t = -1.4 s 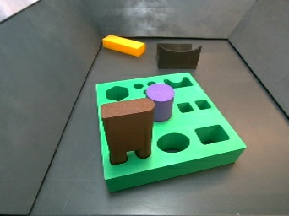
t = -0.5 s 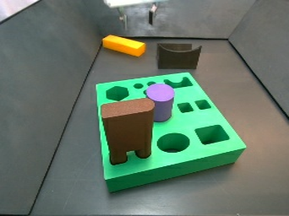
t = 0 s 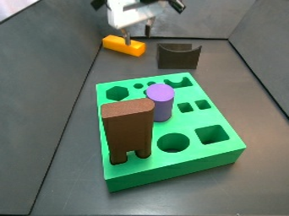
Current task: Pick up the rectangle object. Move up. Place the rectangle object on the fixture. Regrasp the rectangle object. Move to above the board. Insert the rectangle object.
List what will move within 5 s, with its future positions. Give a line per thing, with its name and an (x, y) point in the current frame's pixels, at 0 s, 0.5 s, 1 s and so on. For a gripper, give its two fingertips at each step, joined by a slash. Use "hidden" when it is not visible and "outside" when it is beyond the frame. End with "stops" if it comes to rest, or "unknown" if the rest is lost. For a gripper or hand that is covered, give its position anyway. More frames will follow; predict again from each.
orange rectangular block: (124, 46) (125, 46) (125, 46) (126, 46) (125, 40) (124, 28) (123, 10) (128, 1) (141, 1) (159, 2) (170, 3)
gripper: (147, 38)/(130, 46) (144, 48)/(130, 57) (140, 49)/(134, 54) (140, 50)/(133, 54) (140, 44)/(133, 48) (140, 31)/(133, 35) (140, 15)/(133, 18) outside/(132, 0) (155, 3)/(144, 6) (172, 5)/(159, 8) (180, 7)/(166, 9)

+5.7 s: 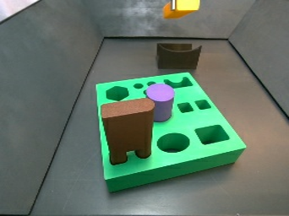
orange rectangular block: (181, 6) (179, 12) (180, 16) (180, 31) (180, 44) stops
gripper: (193, 10)/(179, 11) (193, 10)/(178, 9) (194, 9)/(178, 8) (191, 29)/(177, 28) (189, 46)/(176, 46) (201, 35)/(170, 35) (207, 9)/(172, 9) outside outside outside outside

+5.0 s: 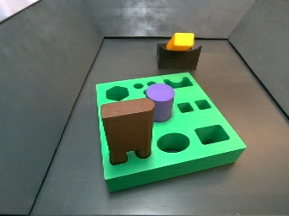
orange rectangular block: (180, 45) (180, 45) (180, 45) (180, 45) (180, 45) (180, 45) (179, 34) (178, 12) (173, 1) (162, 2) (143, 5)
gripper: outside outside outside outside (202, 15)/(171, 15) (198, 38)/(169, 39) (189, 36)/(177, 36) (189, 7)/(175, 7) outside outside outside

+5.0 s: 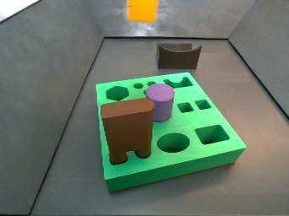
orange rectangular block: (143, 5) (133, 7) (144, 14) (157, 21) (182, 34) (204, 51) (219, 70) (227, 83) (232, 96) (229, 107) (231, 117)
green board with shaped holes: (164, 129) (164, 129) (164, 129) (164, 129) (164, 129) (164, 129) (164, 129) (167, 127) (169, 127) (169, 130) (170, 132)
brown two-legged block: (128, 130) (128, 130) (128, 130) (128, 130) (128, 130) (128, 130) (128, 130) (132, 128) (134, 126) (128, 128) (127, 130)
gripper: outside outside outside outside outside (222, 25)/(192, 25) (235, 45)/(207, 46) (244, 67)/(219, 69) (245, 76)/(223, 78) (242, 90)/(217, 95) (244, 105)/(217, 109)

